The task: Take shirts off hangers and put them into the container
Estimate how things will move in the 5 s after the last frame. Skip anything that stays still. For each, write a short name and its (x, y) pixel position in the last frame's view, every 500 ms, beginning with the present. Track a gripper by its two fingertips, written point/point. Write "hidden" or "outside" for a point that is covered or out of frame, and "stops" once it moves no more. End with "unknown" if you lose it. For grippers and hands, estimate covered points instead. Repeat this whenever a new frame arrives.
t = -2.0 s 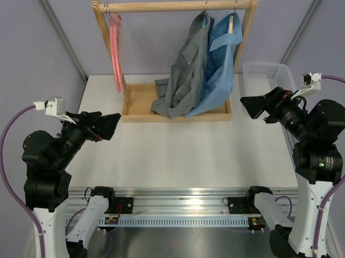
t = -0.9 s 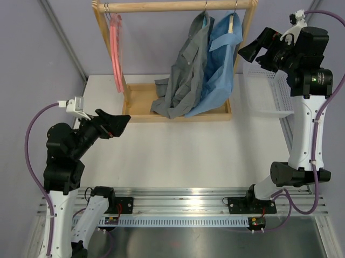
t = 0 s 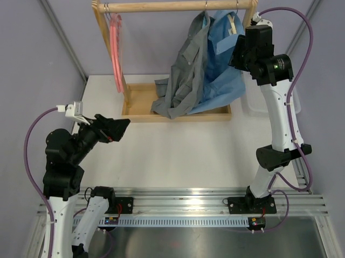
blue shirt: (222, 69) (225, 69) (227, 69) (228, 67) (229, 65) (236, 84) (240, 115) (233, 143) (216, 148) stops
cream hanger: (232, 35) (237, 36) (241, 36) (243, 33) (245, 30) (251, 53) (246, 88) (225, 112) (199, 116) stops
robot's left gripper: (114, 119)/(129, 119) (114, 120)/(129, 120) (115, 122)/(129, 122) (113, 124)/(127, 125) (114, 126)/(129, 126) (114, 124)/(128, 124) (110, 116)/(126, 117) (120, 108)/(132, 109) (150, 102)/(158, 104) (185, 97)/(199, 100) (200, 99)/(203, 100)
robot's right gripper: (232, 60)/(241, 62) (234, 60)/(236, 61) (244, 56)/(247, 56) (242, 52)/(244, 52) (249, 49)/(252, 49) (263, 75)/(266, 75) (260, 114)/(263, 113) (241, 142)/(243, 141) (223, 132)/(224, 132) stops

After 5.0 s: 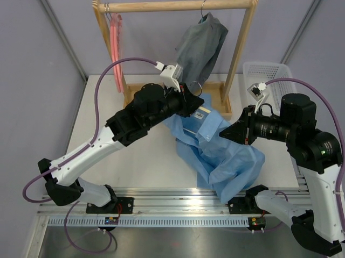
blue shirt: (214, 148) (212, 148) (193, 144) (192, 140) (192, 137) (191, 134) (176, 131) (170, 134) (167, 131) (160, 131) (154, 133)
cream hanger: (197, 116) (191, 114) (174, 104) (176, 99) (179, 94) (176, 91) (139, 89) (130, 89) (127, 90) (119, 94) (113, 98)
robot's left gripper: (201, 99)/(202, 100) (197, 99)/(197, 99) (175, 86)/(175, 86) (187, 85)/(187, 85) (183, 77)/(183, 77) (178, 69)/(178, 69) (133, 63)/(133, 63) (117, 67)/(117, 67) (108, 68)/(108, 68) (94, 73)/(94, 73) (87, 82)/(87, 82)
robot's right gripper: (220, 133)/(222, 132) (223, 136)/(232, 129) (220, 143)/(230, 135) (229, 152)/(240, 140) (223, 152)/(234, 143) (227, 146)/(227, 146) (232, 137)/(232, 137) (234, 130)/(234, 130) (236, 123)/(236, 123) (232, 120)/(232, 120) (224, 119)/(224, 119)

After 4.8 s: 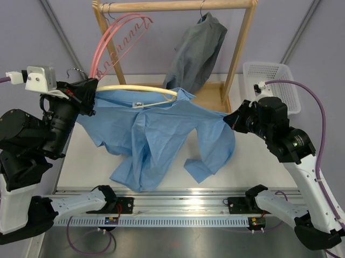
blue shirt: (156, 132) (150, 135) (151, 138) (160, 141) (164, 141) (162, 140) (161, 141) (164, 140) (163, 135) (165, 136) (167, 144)
cream hanger: (113, 97) (112, 100) (122, 103) (145, 106) (152, 106) (152, 105) (148, 107) (152, 108) (126, 119) (126, 127) (138, 139)
robot's left gripper: (89, 78)/(89, 78) (92, 90)/(92, 90) (90, 84)/(90, 84) (135, 89)/(135, 89) (138, 88)/(139, 88) (133, 87)/(133, 87) (132, 89)/(132, 89) (137, 89)/(137, 89) (100, 94)/(100, 94) (133, 90)/(134, 90) (145, 105)/(145, 105)
robot's right gripper: (227, 119)/(227, 119) (222, 124)/(222, 124) (223, 126)/(237, 124) (215, 131)/(224, 124) (209, 128)/(214, 124) (213, 133)/(220, 126) (214, 131)/(222, 124) (213, 122)/(213, 122) (216, 128)/(216, 128) (209, 127)/(214, 126) (207, 127)/(214, 124)

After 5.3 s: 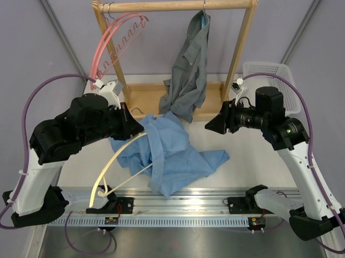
blue shirt: (167, 153) (167, 153) (167, 153) (167, 153) (167, 154) (170, 152) (172, 147) (207, 138) (220, 149) (221, 151) (222, 151)
cream hanger: (132, 152) (138, 147) (143, 143) (148, 142) (153, 141) (136, 143) (116, 146) (119, 146) (134, 142) (147, 138) (159, 135)
robot's left gripper: (142, 128)/(142, 128) (147, 123)/(147, 123) (161, 117)/(161, 117) (171, 120)/(171, 120) (170, 116)/(170, 116) (146, 118)/(146, 118) (104, 120)/(104, 120) (125, 120)/(125, 120) (138, 115)/(138, 115) (150, 116)/(150, 116) (162, 105)/(162, 105)
robot's right gripper: (206, 126)/(212, 124) (193, 136)/(199, 132) (183, 145)/(191, 138) (174, 140)/(185, 133) (181, 135)/(181, 135) (195, 130)/(195, 130) (212, 124)/(212, 124) (265, 89)/(265, 89) (221, 145)/(221, 144) (204, 130)/(216, 128) (178, 135)/(190, 130)

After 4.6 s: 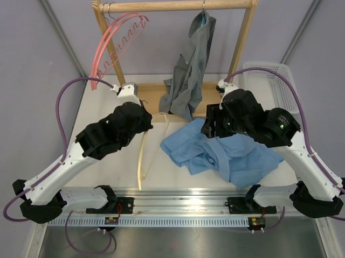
cream hanger: (149, 138) (160, 134) (171, 129) (181, 120) (184, 118) (184, 119) (184, 121) (186, 127) (191, 126) (193, 125) (197, 123)
robot's left gripper: (150, 116)/(150, 116) (162, 105)/(162, 105) (160, 105)/(161, 105) (172, 98)/(172, 98) (176, 97)/(177, 97) (180, 99)/(180, 99) (169, 99)/(170, 99) (178, 103)/(178, 103) (179, 105)/(179, 105) (176, 109)/(198, 104) (161, 105)/(182, 99)
robot's right gripper: (202, 130)/(214, 128) (178, 136)/(190, 131) (187, 134)/(200, 129) (203, 133)/(215, 129) (192, 141)/(204, 134) (187, 144)/(193, 140) (197, 140)/(199, 139) (187, 144)/(195, 139) (195, 137)/(196, 136) (195, 137)/(197, 136) (198, 135)/(200, 134)

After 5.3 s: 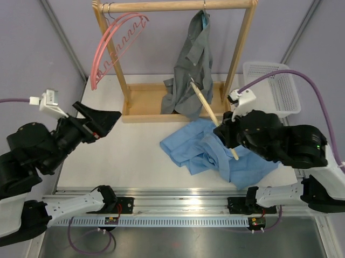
cream hanger: (212, 114) (233, 94) (266, 69) (253, 69) (240, 71) (227, 72) (227, 58) (220, 46) (221, 43) (218, 43) (218, 38)
robot's left gripper: (107, 118)/(121, 112) (106, 126)/(122, 121) (102, 129)/(119, 124) (104, 129)/(122, 124) (104, 130)/(121, 126) (104, 129)/(121, 125) (104, 129)/(121, 124) (103, 128)/(119, 123) (101, 128)/(117, 124) (101, 129)/(117, 124) (104, 129)/(121, 124)
robot's right gripper: (216, 129)/(217, 128) (247, 125)/(248, 124) (268, 109)/(269, 108) (249, 96)/(250, 96) (242, 94)/(243, 95) (222, 90)/(223, 90) (223, 72)/(224, 72) (220, 55)/(222, 55) (223, 52)/(224, 52) (218, 49)/(229, 55) (239, 87)/(257, 91)

